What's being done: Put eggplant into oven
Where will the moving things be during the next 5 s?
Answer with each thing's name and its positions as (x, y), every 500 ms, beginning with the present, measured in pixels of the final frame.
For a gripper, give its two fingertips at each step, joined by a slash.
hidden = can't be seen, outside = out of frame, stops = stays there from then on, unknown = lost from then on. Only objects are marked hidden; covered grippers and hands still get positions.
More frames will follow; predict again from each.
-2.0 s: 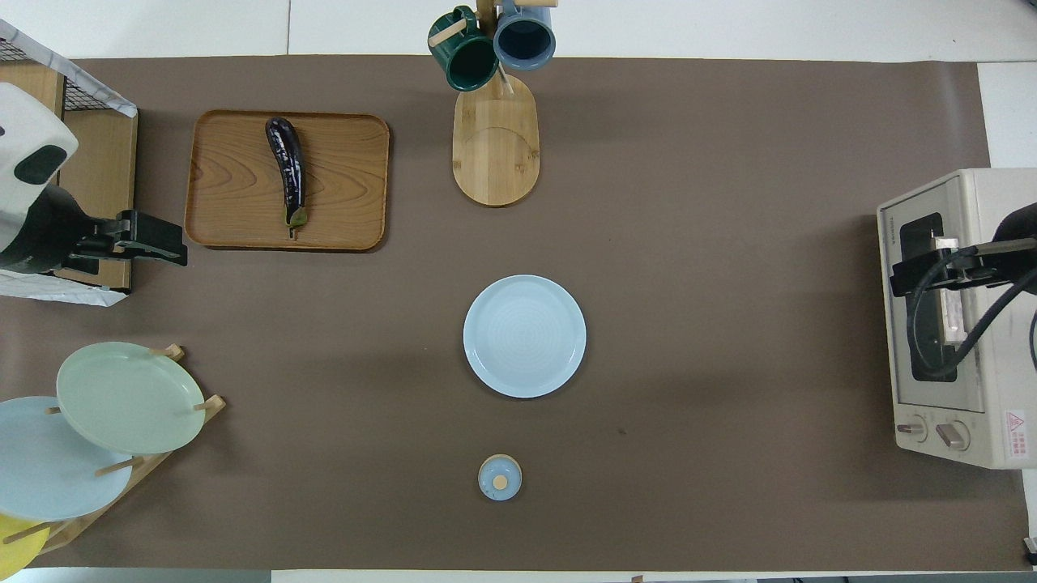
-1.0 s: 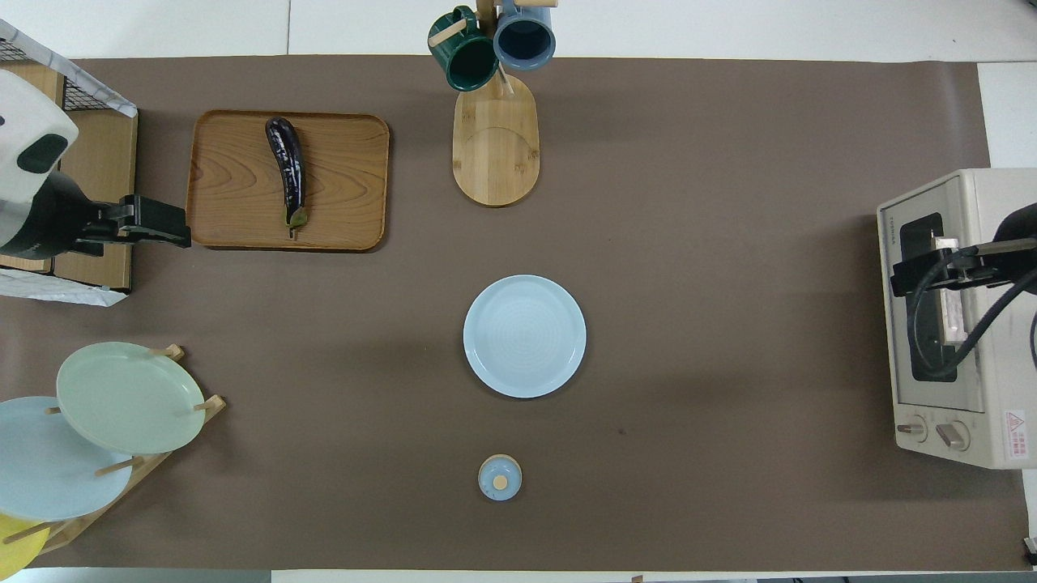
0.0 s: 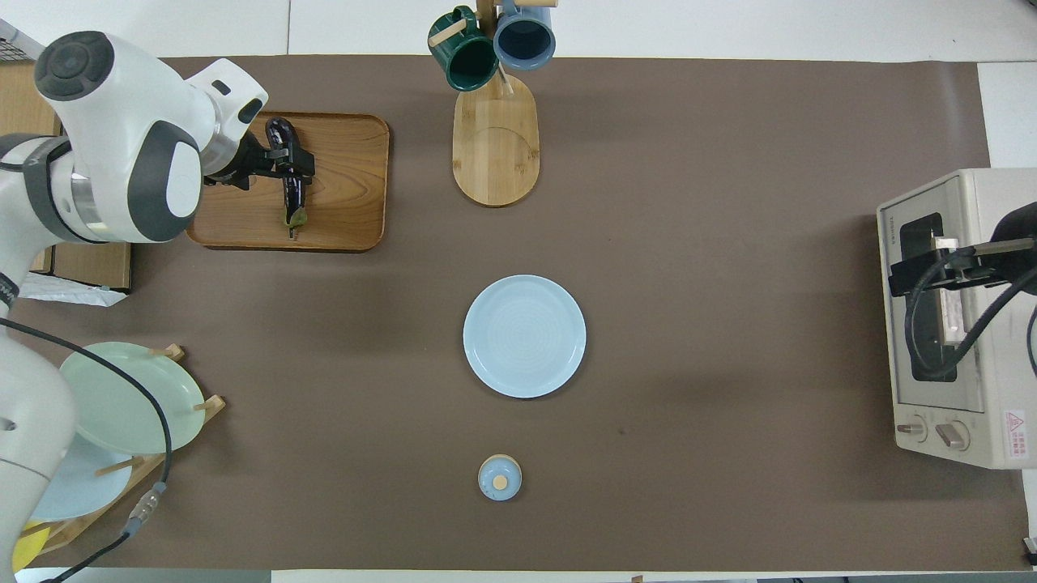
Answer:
dark purple eggplant: (290, 173) (290, 173) (290, 173) (282, 164) (356, 219) (476, 299) (524, 332) (531, 338) (540, 338) stops
toaster oven door: (930, 296) (930, 296) (930, 296) (930, 296) (930, 296) (930, 296) (930, 296) (930, 296) (930, 296) (921, 296) (874, 299)
robot's left gripper: (302, 174)/(244, 181) (309, 161)/(253, 163) (313, 172)/(271, 173) (300, 162)/(280, 165) (367, 215)/(343, 220) (482, 293)/(460, 296) (537, 335)/(516, 337) (533, 336)/(510, 338) (510, 306)/(449, 316) (288, 232)/(214, 242) (204, 269)/(122, 274)
robot's right gripper: (986, 276)/(899, 285) (985, 276)/(898, 286) (983, 276)/(896, 286) (951, 280)/(895, 288) (912, 283)/(912, 283) (956, 297)/(955, 298) (966, 302)/(965, 302) (963, 307)/(962, 307) (960, 306)/(959, 306) (923, 305)/(923, 305) (841, 293)/(841, 293)

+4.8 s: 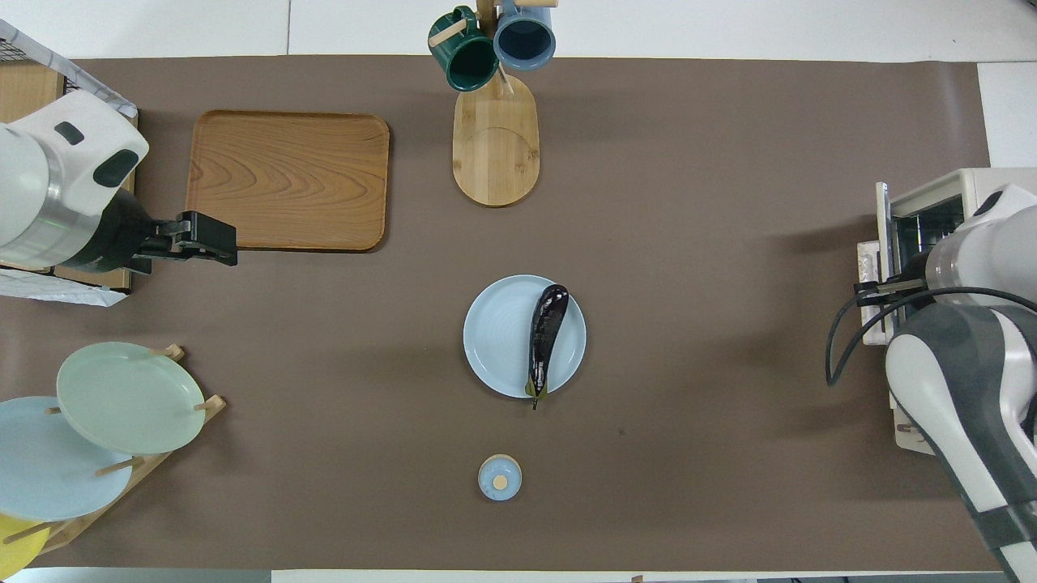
dark purple eggplant: (544, 340) (544, 340) (544, 340) (544, 340) (544, 340) (544, 340) (544, 340) (544, 340) (548, 338) (610, 320) (693, 296)
light blue plate: (525, 335) (525, 335) (525, 335) (525, 335) (525, 335) (525, 335) (525, 335) (525, 335) (530, 334) (589, 318) (666, 296)
toaster oven door: (886, 298) (854, 301) (843, 304) stops
robot's left gripper: (227, 253)/(147, 261) (198, 273)/(116, 277) (186, 268)/(101, 270) (190, 274)/(104, 274) (191, 276)/(106, 276) (191, 276)/(106, 276) (184, 275)/(99, 276) stops
robot's right gripper: (877, 296)/(876, 296) (803, 292)/(803, 292) (782, 296)/(781, 296) (772, 299)/(772, 299) (670, 284)/(670, 284) (558, 274)/(535, 275) (481, 304)/(452, 304) (488, 321)/(462, 321) (484, 333)/(469, 333) (502, 328)/(500, 328) (621, 287)/(619, 287)

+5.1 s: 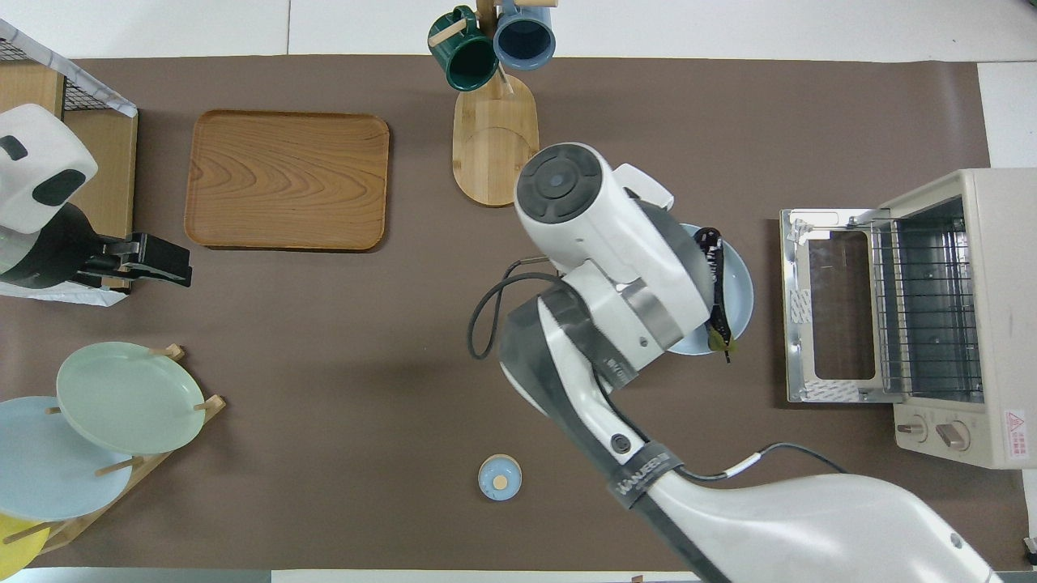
dark purple eggplant: (715, 290) (859, 295) hidden hidden hidden hidden hidden (948, 288) (948, 288) hidden hidden
light blue plate: (687, 290) (830, 296) hidden hidden hidden hidden hidden (928, 304) (928, 304) hidden hidden
robot's right gripper: (660, 283)/(658, 283) (797, 298)/(795, 298) (852, 300)/(850, 300) (870, 312)/(868, 313) (873, 317)/(862, 319) (864, 304)/(842, 308) (765, 297)/(764, 297) (766, 307)/(766, 307) (777, 306)/(777, 306) (809, 298)/(808, 298) (929, 288)/(928, 288)

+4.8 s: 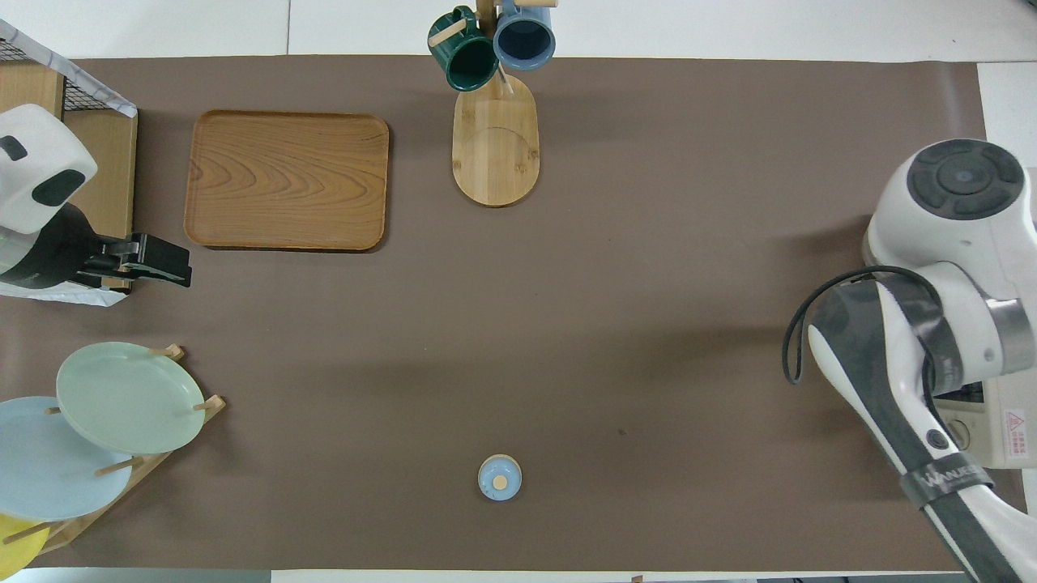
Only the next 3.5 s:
robot's right gripper: (884, 290)/(883, 290) (946, 288)/(945, 289) (940, 283)/(928, 286) (878, 264)/(826, 274) (933, 267)/(854, 277) (945, 267)/(864, 277) (946, 267)/(866, 276) (972, 267)/(887, 276)

